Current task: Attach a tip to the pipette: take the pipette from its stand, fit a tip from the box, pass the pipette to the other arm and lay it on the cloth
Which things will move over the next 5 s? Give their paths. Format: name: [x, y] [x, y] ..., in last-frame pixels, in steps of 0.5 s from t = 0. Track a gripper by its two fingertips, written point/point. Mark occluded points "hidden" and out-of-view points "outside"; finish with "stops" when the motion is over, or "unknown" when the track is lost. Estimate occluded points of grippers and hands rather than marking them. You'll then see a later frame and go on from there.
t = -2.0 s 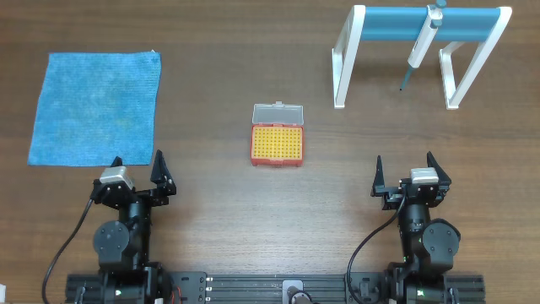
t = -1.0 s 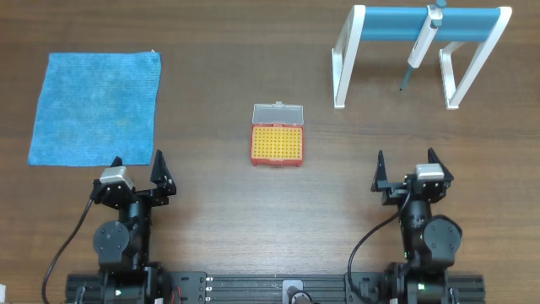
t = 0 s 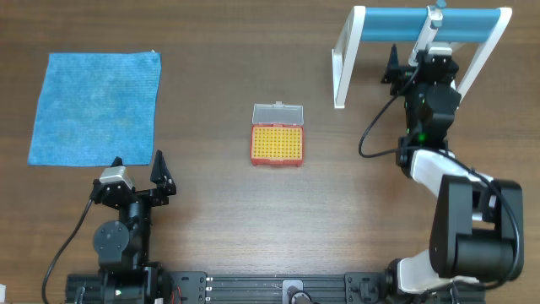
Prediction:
white and blue pipette: [424, 41] [426, 40] [427, 39] [409, 49] [304, 102] [277, 111] [272, 110] stops
robot's right gripper: [397, 42]/[438, 45] [403, 40]/[431, 43] [416, 41]/[421, 41] [387, 47]/[393, 46] [277, 113]/[281, 110] [260, 112]/[264, 108] stops

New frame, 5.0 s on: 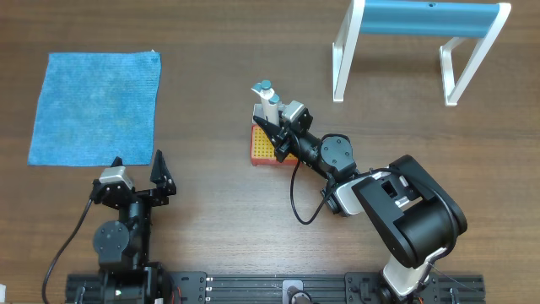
white and blue pipette: [270, 111] [271, 113] [273, 116] [272, 99] [265, 106] [259, 113] [254, 119] [255, 120] [211, 116] [99, 103] [67, 85]
yellow pipette tip: hidden hidden hidden hidden hidden [273, 194] [273, 198] [274, 202] [236, 198] [137, 179] hidden
robot's left gripper: [120, 154]/[156, 148] [120, 154]/[156, 148] [119, 154]/[156, 148] [120, 154]/[156, 148] [120, 154]/[156, 148] [176, 156]/[186, 156] [202, 118]/[198, 120] [266, 88]/[266, 93] [255, 93]/[256, 92] [90, 100]/[97, 95] [65, 71]/[72, 70]
robot's right gripper: [257, 113]/[261, 109] [259, 117]/[262, 113] [260, 119]/[263, 115] [255, 98]/[259, 93] [247, 117]/[250, 114] [245, 123]/[248, 121] [238, 141]/[240, 139] [238, 140]/[240, 138] [258, 139]/[271, 128] [364, 117]/[393, 130] [402, 144]/[435, 164]

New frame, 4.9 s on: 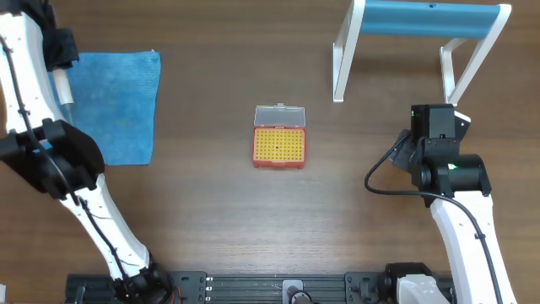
white and blue pipette: [62, 84] [90, 87] [90, 95] [93, 101] [93, 105] stops
robot's left gripper: [55, 61]/[63, 60] [93, 64]/[100, 65] [89, 71]/[96, 71] [95, 77]/[101, 77] [75, 70]/[111, 66] [76, 142]/[130, 138] [126, 190]/[159, 170] [126, 194]/[159, 175] [122, 144]/[164, 145] [131, 151]/[172, 151] [131, 151]/[172, 151]
robot's right gripper: [408, 145]/[442, 164] [385, 141]/[415, 164] [383, 140]/[413, 164] [381, 135]/[410, 159] [380, 133]/[409, 157] [410, 98]/[452, 112] [415, 161]/[465, 162] [404, 205]/[449, 202] [404, 205]/[449, 202] [404, 205]/[449, 202] [419, 204]/[464, 208]

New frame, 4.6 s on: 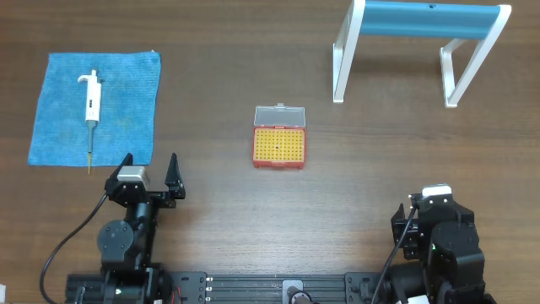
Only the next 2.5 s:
robot's right gripper: [404, 205]/[449, 202] [416, 182]/[462, 186] [374, 159]/[412, 153] [358, 164]/[395, 152] stops

